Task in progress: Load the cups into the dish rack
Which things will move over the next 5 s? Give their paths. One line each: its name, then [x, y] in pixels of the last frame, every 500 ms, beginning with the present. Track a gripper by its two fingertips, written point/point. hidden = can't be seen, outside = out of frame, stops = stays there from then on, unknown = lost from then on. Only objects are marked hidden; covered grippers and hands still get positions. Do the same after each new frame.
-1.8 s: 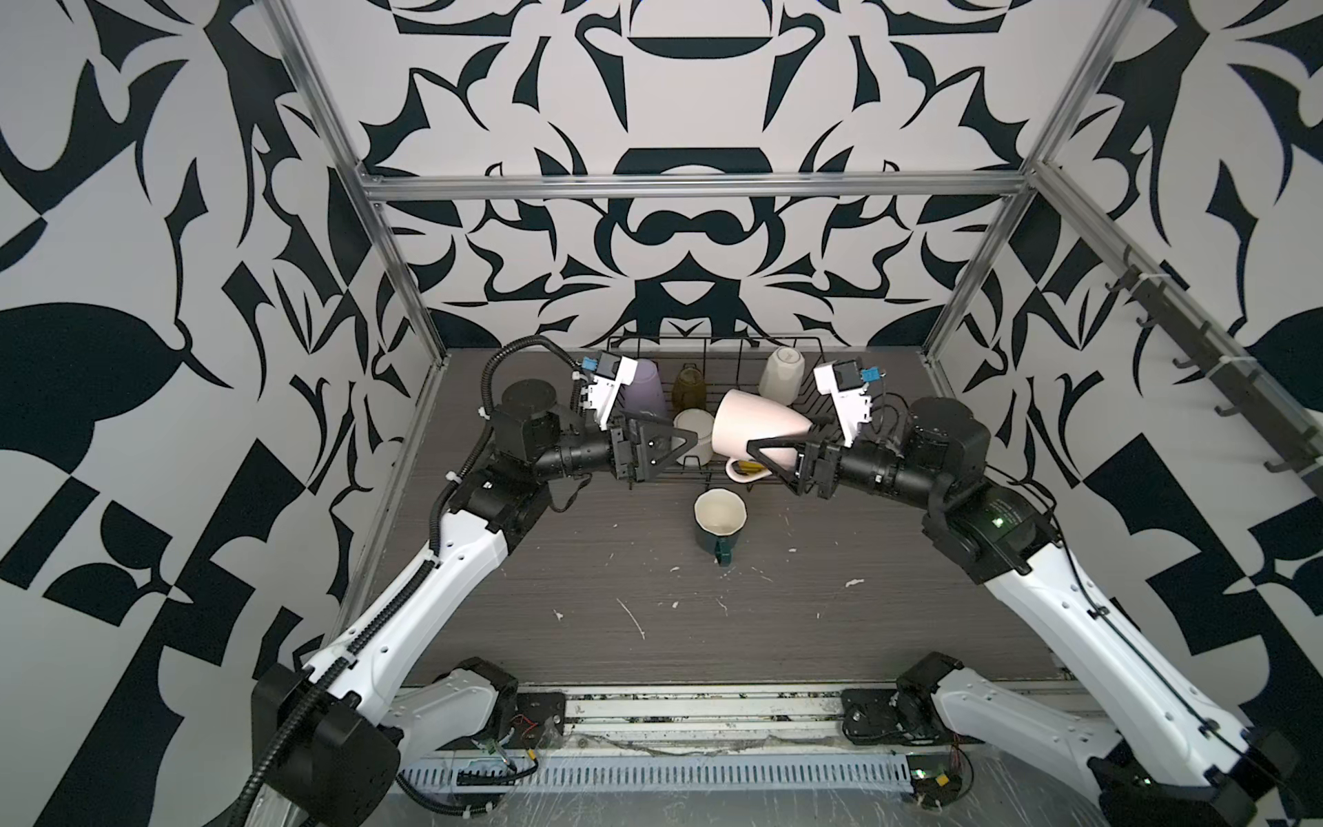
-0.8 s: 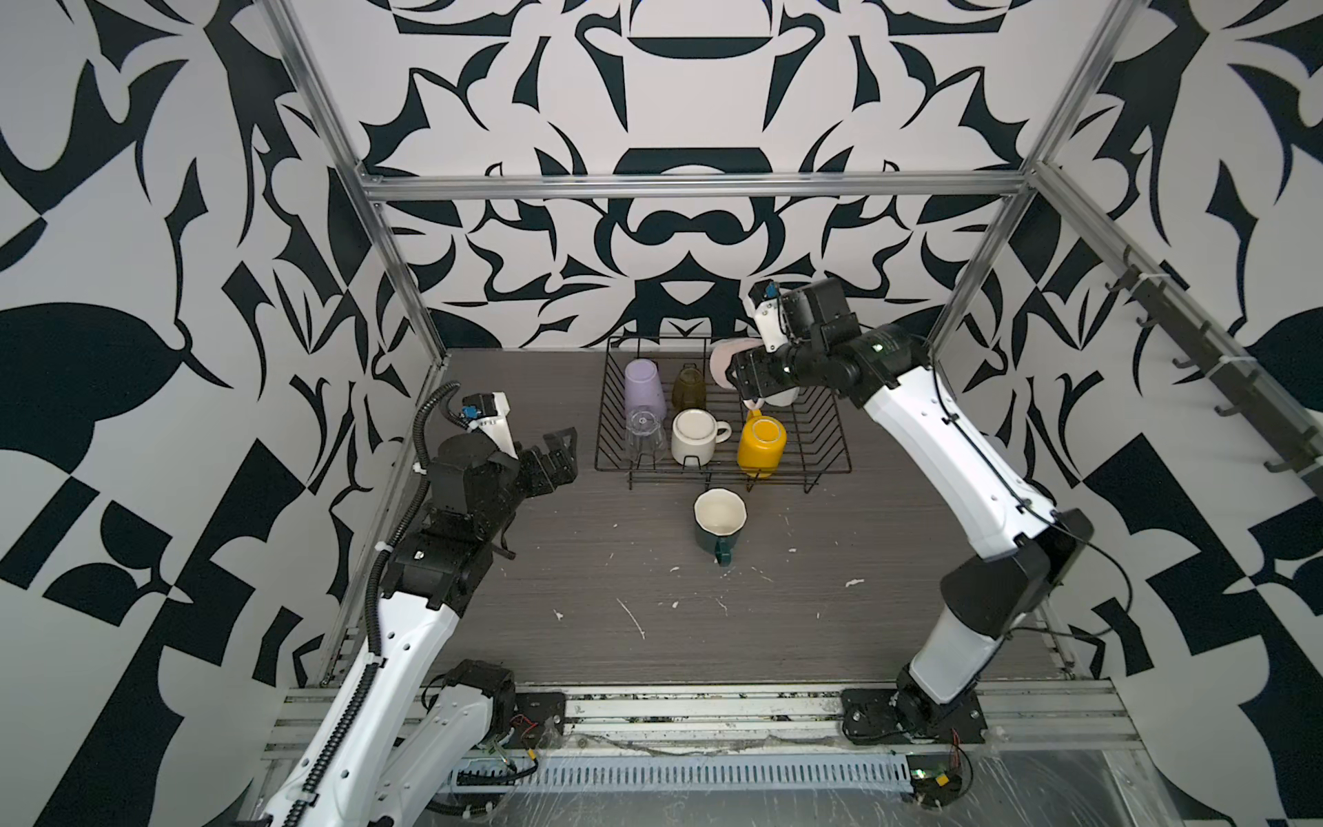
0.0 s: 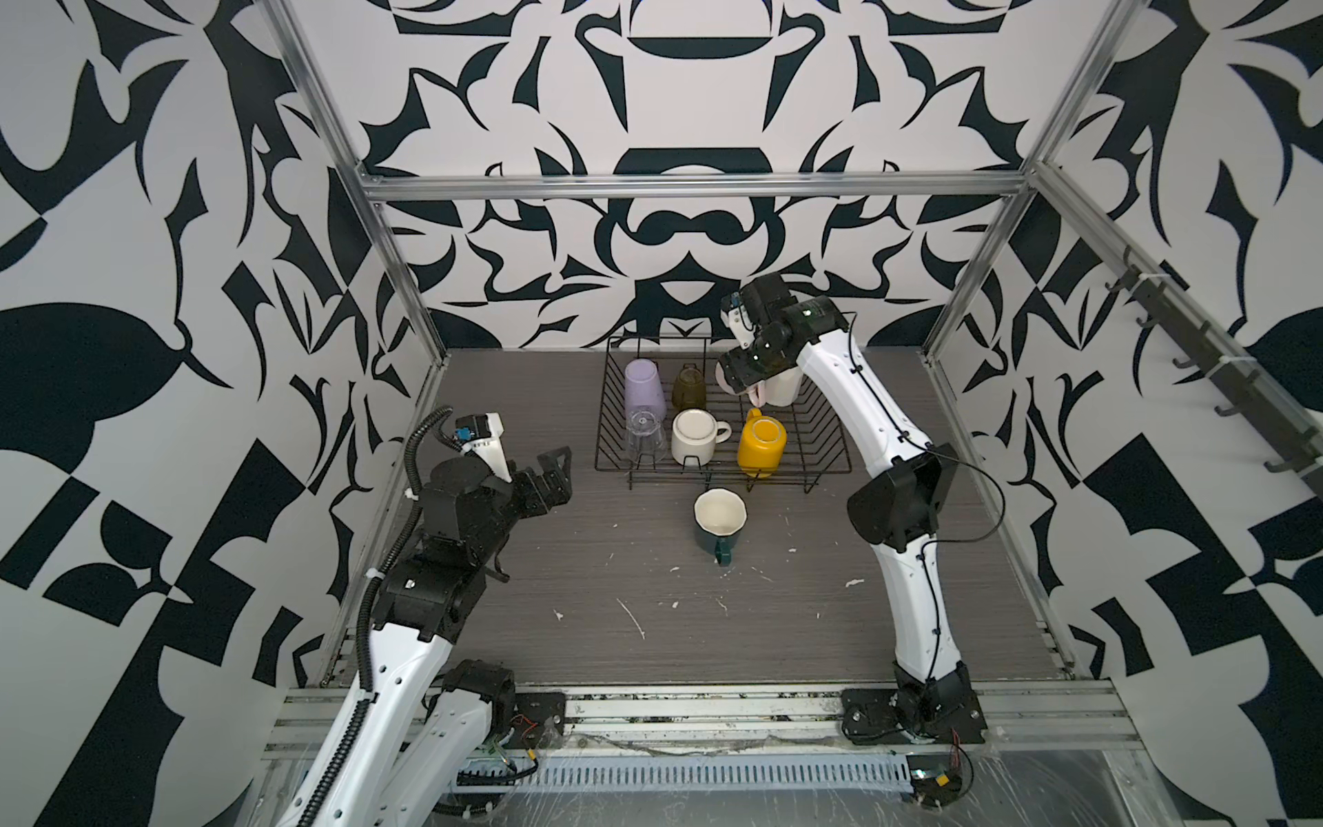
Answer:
pink mug: [740, 372] [736, 381] [734, 387] [734, 387] [733, 390] stops
robot's right gripper: [727, 379]/[763, 361] [721, 387]/[752, 365] [721, 389]/[750, 365] [723, 388]/[751, 363] [722, 398]/[748, 372] [720, 410]/[745, 385] [719, 409]/[745, 385] [714, 411]/[746, 381] [719, 383]/[758, 358] [733, 387]/[773, 368] [735, 384]/[775, 366]

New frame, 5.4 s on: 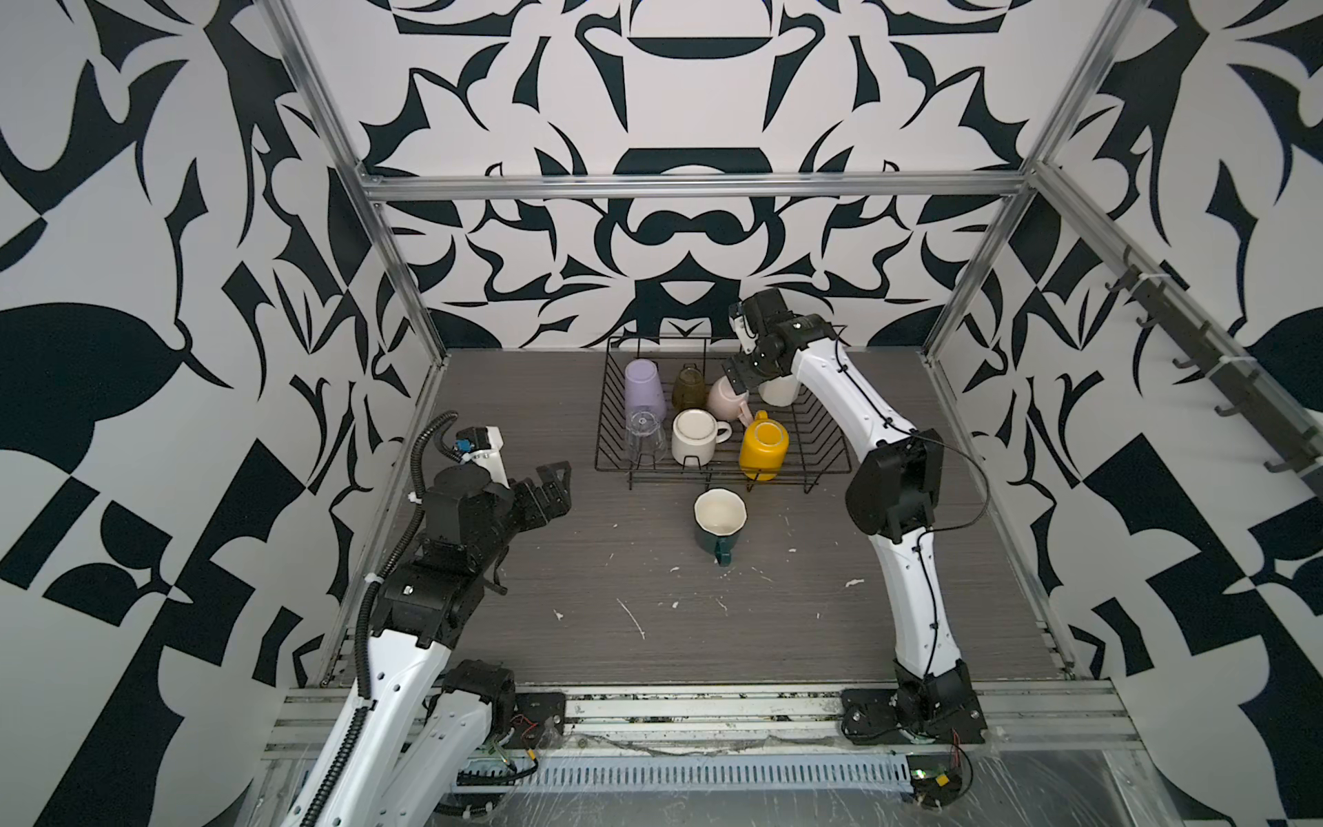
dark teal mug: [719, 523] [719, 523] [719, 523] [719, 523] [719, 523] [719, 523] [719, 523] [718, 525] [709, 533] [691, 521] [690, 492]
robot's left gripper: [515, 481]/[567, 465] [515, 481]/[567, 465] [515, 481]/[567, 465] [544, 491]/[587, 475] [610, 511]/[650, 503] [656, 503]/[695, 501] [686, 504]/[721, 507] [687, 516]/[711, 519] [695, 522]/[700, 522] [659, 509]/[664, 509] [663, 483]/[666, 482]
robot's right gripper: [733, 379]/[773, 360] [732, 371]/[773, 353] [732, 360]/[775, 344] [762, 383]/[811, 373] [790, 456]/[839, 451] [795, 465]/[845, 461] [797, 474]/[847, 470] [798, 478]/[848, 474] [798, 479]/[848, 475] [790, 474]/[837, 469] [756, 465]/[777, 449]

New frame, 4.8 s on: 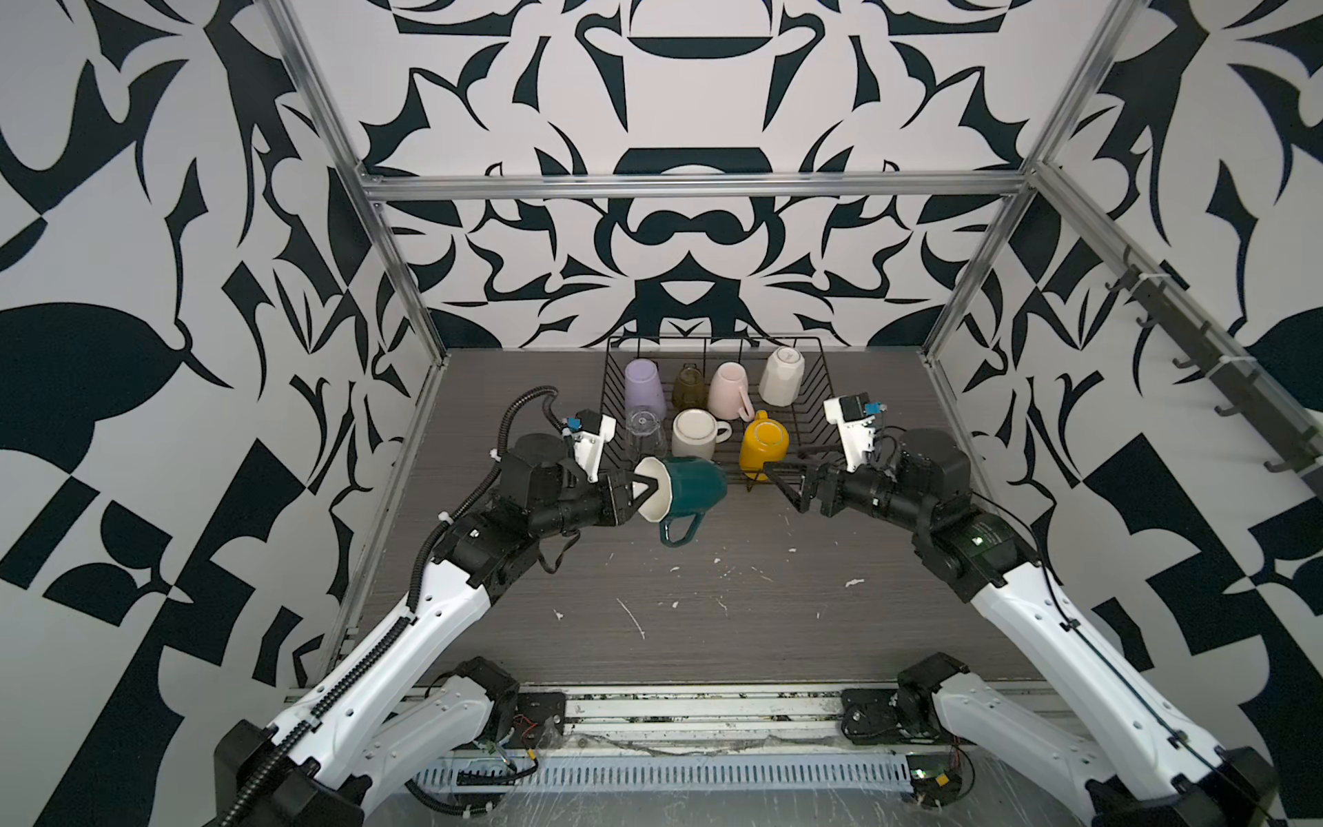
dark teal mug: [680, 494] [705, 488] [705, 484] [707, 486] [709, 484] [707, 484] [705, 484] [704, 480] [722, 463] [764, 445] [806, 432]
robot's left gripper: [653, 484]/[657, 484] [676, 480]/[678, 479] [678, 479]/[679, 478] [679, 479]/[681, 478] [684, 476]/[685, 476] [684, 477]/[685, 476] [684, 477]/[685, 476] [681, 477]/[682, 476] [661, 466]/[672, 457] [600, 451]/[636, 452] [502, 459]/[559, 454]
robot's right gripper: [765, 466]/[797, 452] [745, 459]/[757, 442] [714, 481]/[720, 459] [704, 487]/[708, 461] [700, 498]/[701, 468] [696, 495]/[697, 468] [694, 496]/[693, 471] [693, 497]/[696, 471] [698, 478]/[714, 461] [761, 461]/[792, 439] [788, 448]/[837, 431]

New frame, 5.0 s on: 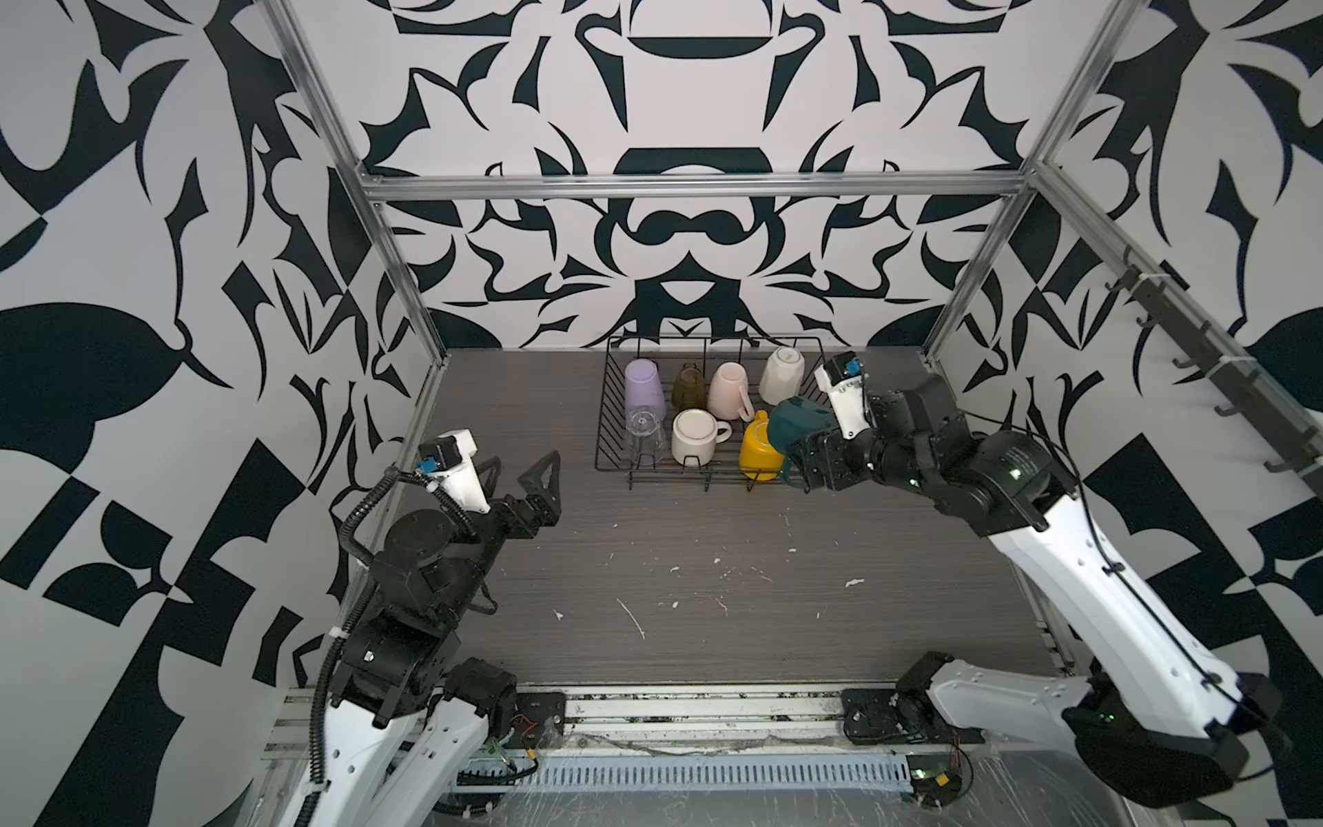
dark teal mug: [806, 432] [810, 405] [806, 405] [800, 414] [796, 421] stops
robot's right gripper: [788, 448]/[837, 431] [793, 417]/[840, 402] [794, 412]/[836, 393] [792, 419]/[831, 399] [788, 430]/[825, 411] [785, 433]/[821, 415] [782, 436]/[817, 419] [778, 434]/[814, 418] [776, 435]/[812, 418] [773, 432]/[813, 414] [776, 412]/[819, 395]

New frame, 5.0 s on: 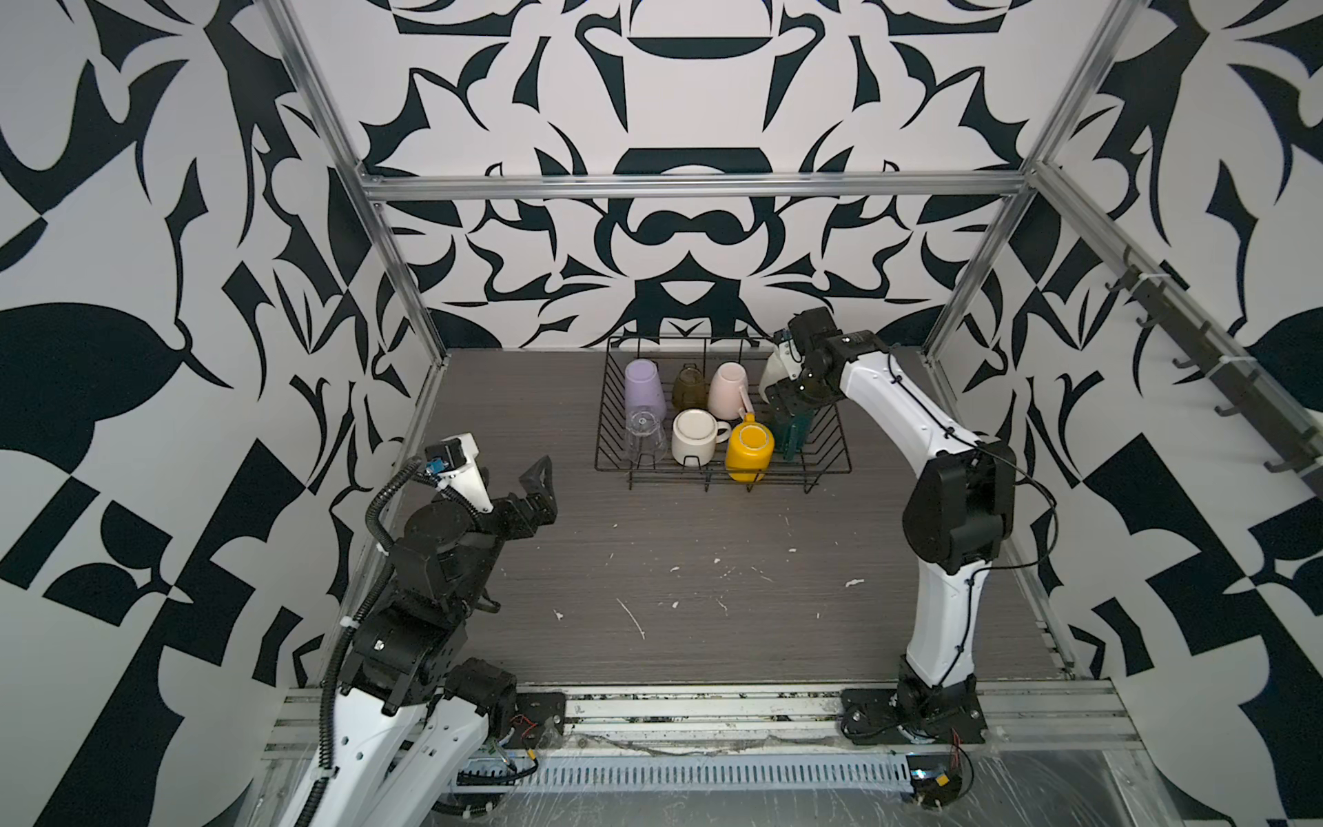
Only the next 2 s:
robot's left gripper: [490, 470]/[549, 459] [489, 470]/[549, 459] [480, 465]/[536, 446] [452, 502]/[505, 479] [463, 489]/[515, 473]
robot's right gripper: [776, 411]/[820, 394] [784, 391]/[829, 376] [821, 430]/[875, 425] [842, 446]/[897, 450] [838, 438]/[893, 443]

